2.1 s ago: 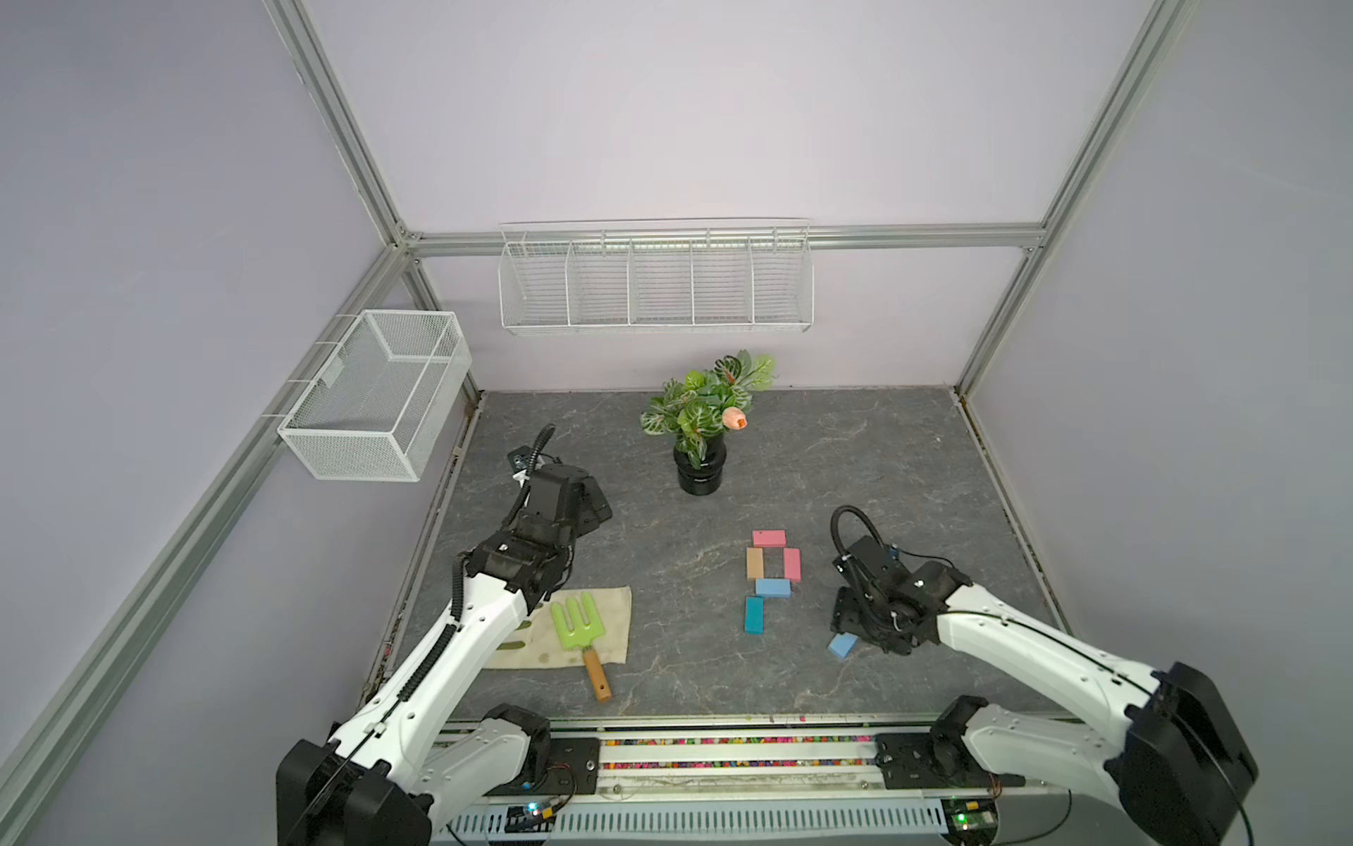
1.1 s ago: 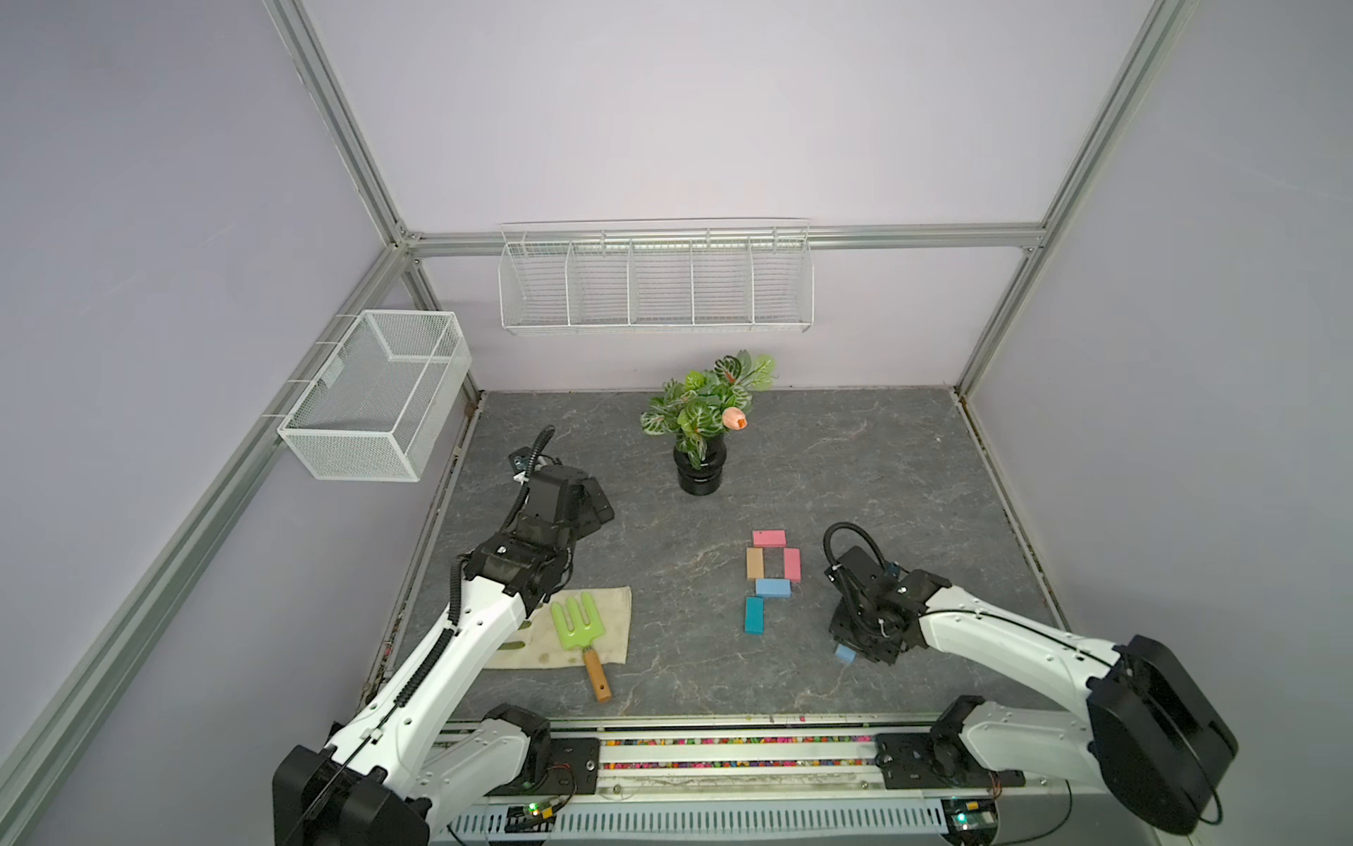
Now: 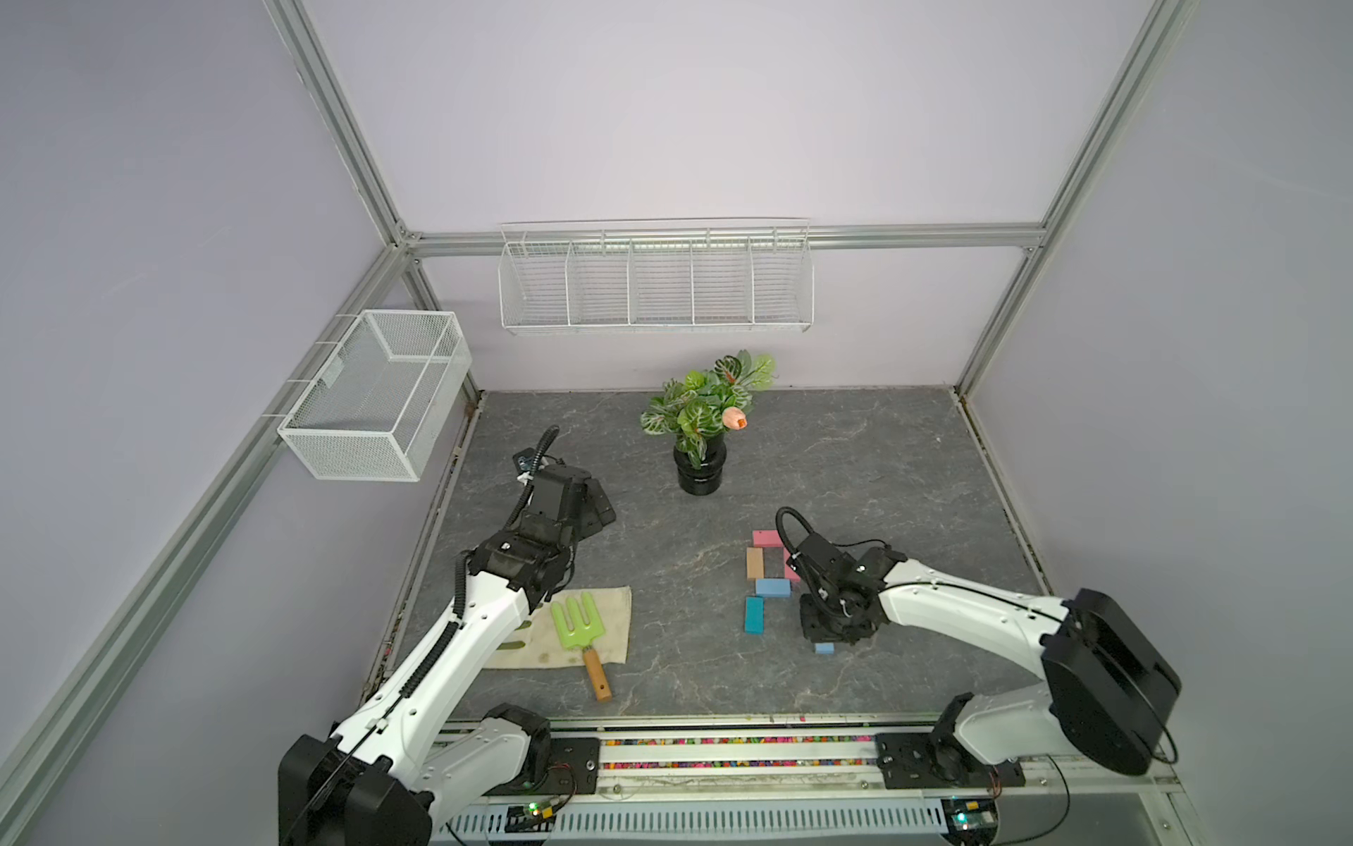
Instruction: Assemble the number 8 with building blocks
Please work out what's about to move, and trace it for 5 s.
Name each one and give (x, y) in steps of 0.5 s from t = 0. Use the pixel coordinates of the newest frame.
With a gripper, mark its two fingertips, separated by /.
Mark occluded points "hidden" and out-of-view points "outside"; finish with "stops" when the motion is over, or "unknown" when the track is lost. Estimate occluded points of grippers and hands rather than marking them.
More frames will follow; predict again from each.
light blue block: (822, 637) (808, 618) (805, 613) stops
robot's right gripper: (812, 632)/(827, 631) (797, 614)/(811, 614) (795, 611)/(809, 610) (790, 606)/(807, 606) (785, 604)/(808, 603) (812, 589)/(844, 592) (870, 602)/(909, 617) (867, 602)/(890, 613) (875, 608)/(890, 613) (844, 654)/(860, 653) (828, 676)/(842, 670)

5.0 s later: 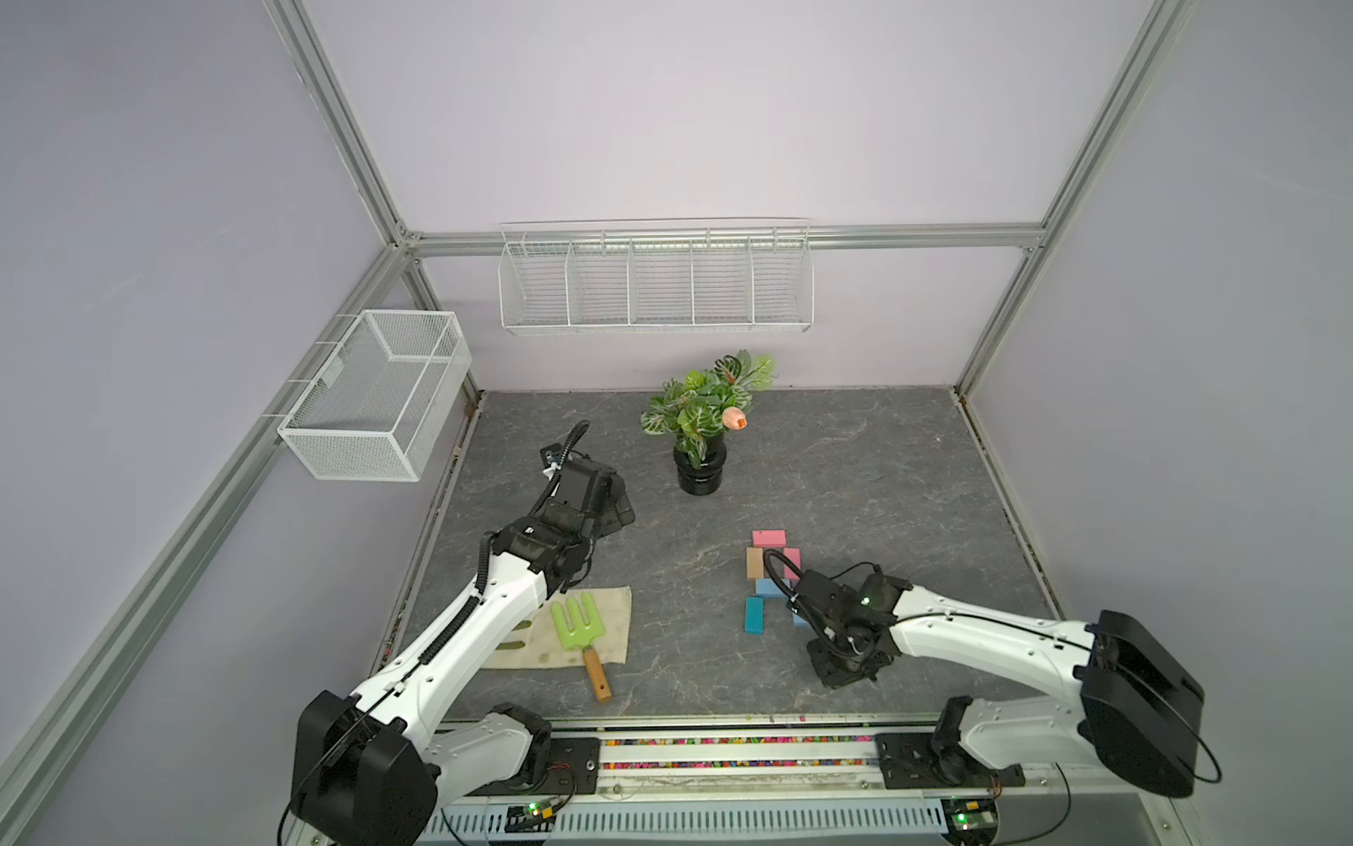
robot's right gripper: (828, 676)/(842, 670) (817, 677)/(831, 670) (809, 677)/(822, 668) (804, 678)/(816, 669) (792, 686)/(814, 668) (799, 679)/(828, 658) (802, 694)/(833, 676) (806, 700)/(835, 685) (817, 677)/(837, 668) (800, 666)/(819, 656) (785, 655)/(802, 646)

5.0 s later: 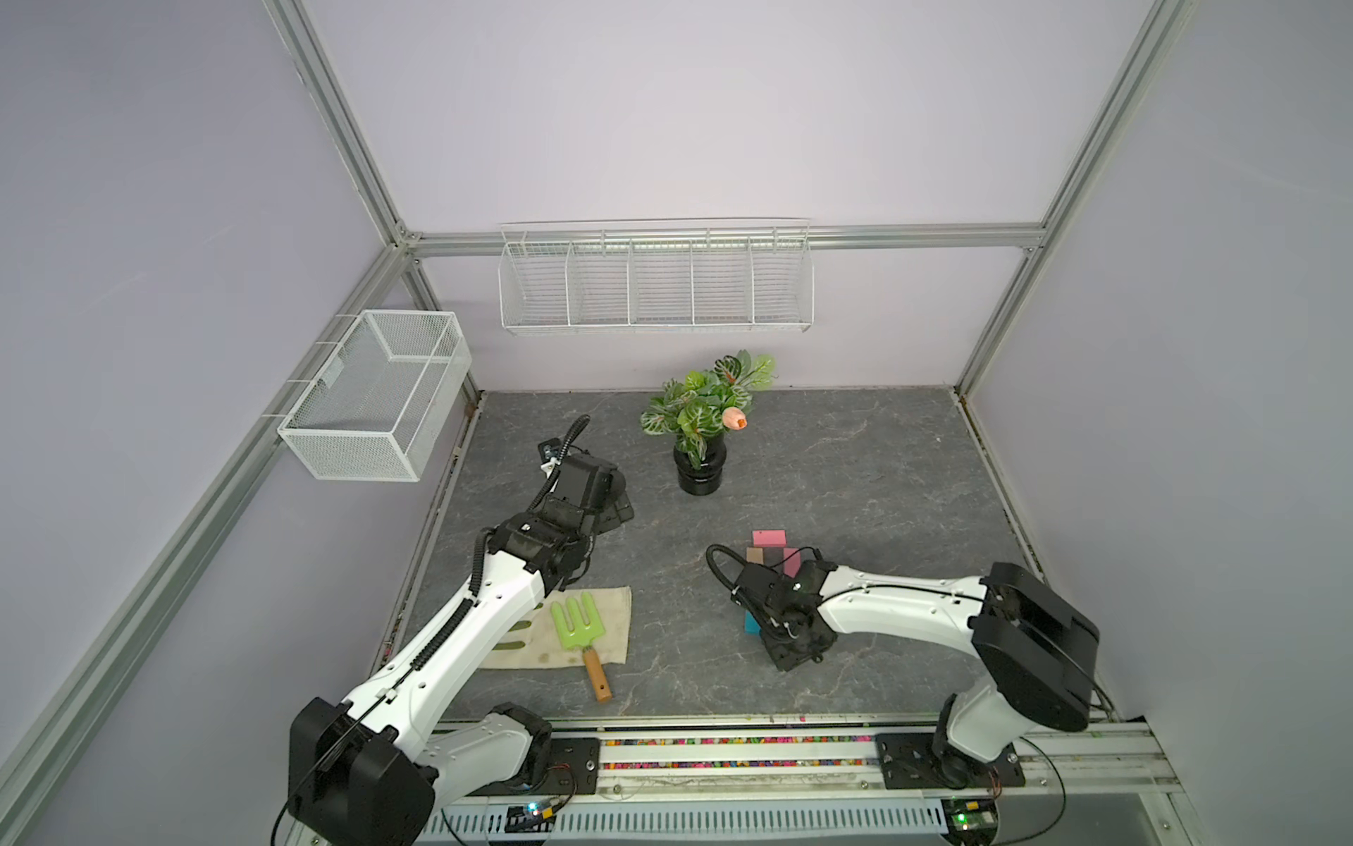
robot's right gripper: (785, 655)/(802, 646) (785, 648)/(803, 638) (779, 632)/(806, 620) (763, 597)/(765, 596) (739, 609)/(740, 608) (748, 636)/(749, 635) (750, 633)/(752, 632) (755, 632)/(756, 631) (751, 639)/(753, 638) (755, 635)/(756, 634) (747, 627)/(761, 618)

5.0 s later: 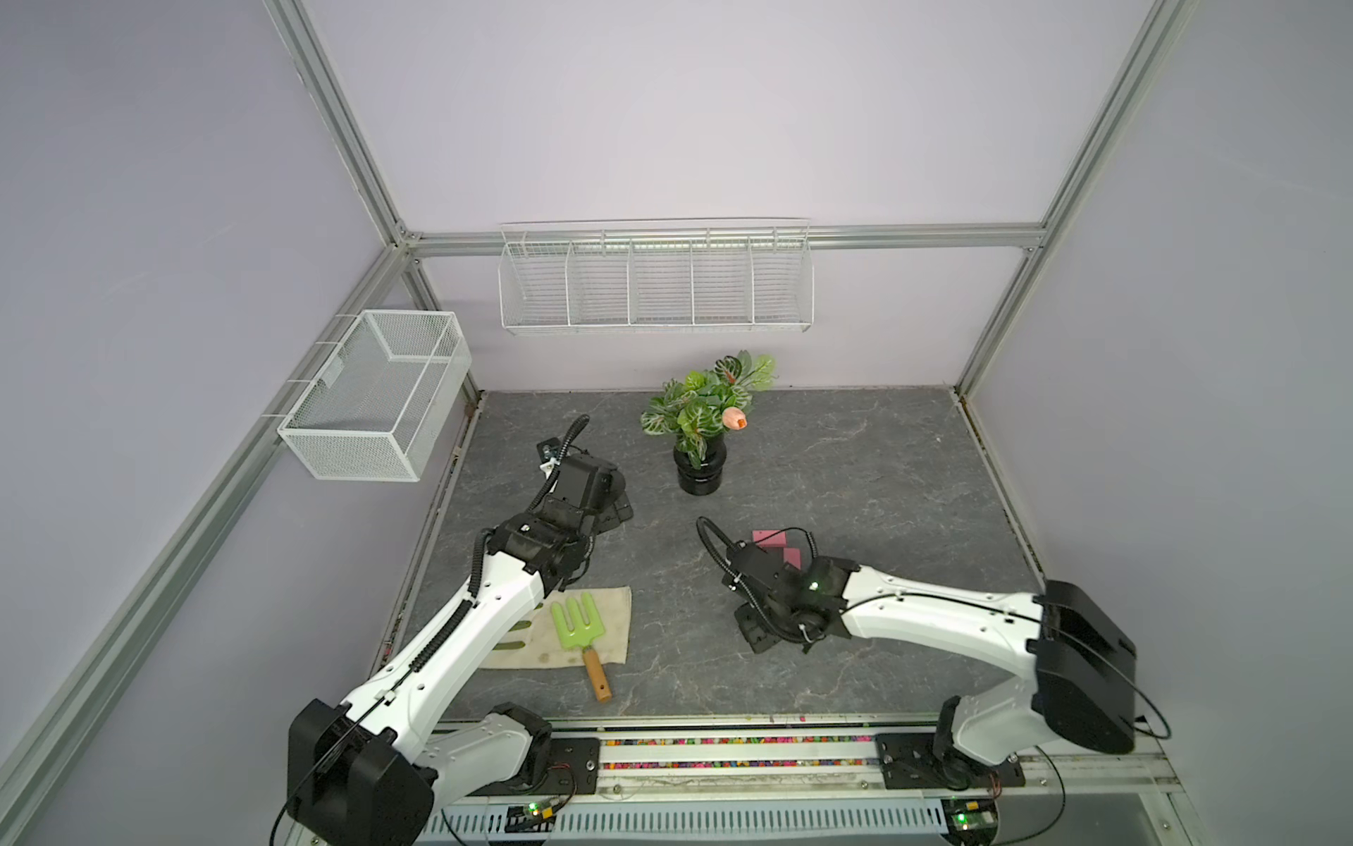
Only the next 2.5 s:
robot's left gripper: (556, 511)/(613, 490) (529, 506)/(589, 488) (497, 506)/(556, 486) (492, 516)/(547, 498) stops
robot's right gripper: (747, 627)/(761, 618) (861, 534)/(914, 534) (902, 522)/(951, 528) (874, 514)/(919, 512) (874, 505)/(918, 502) (875, 503)/(919, 500)

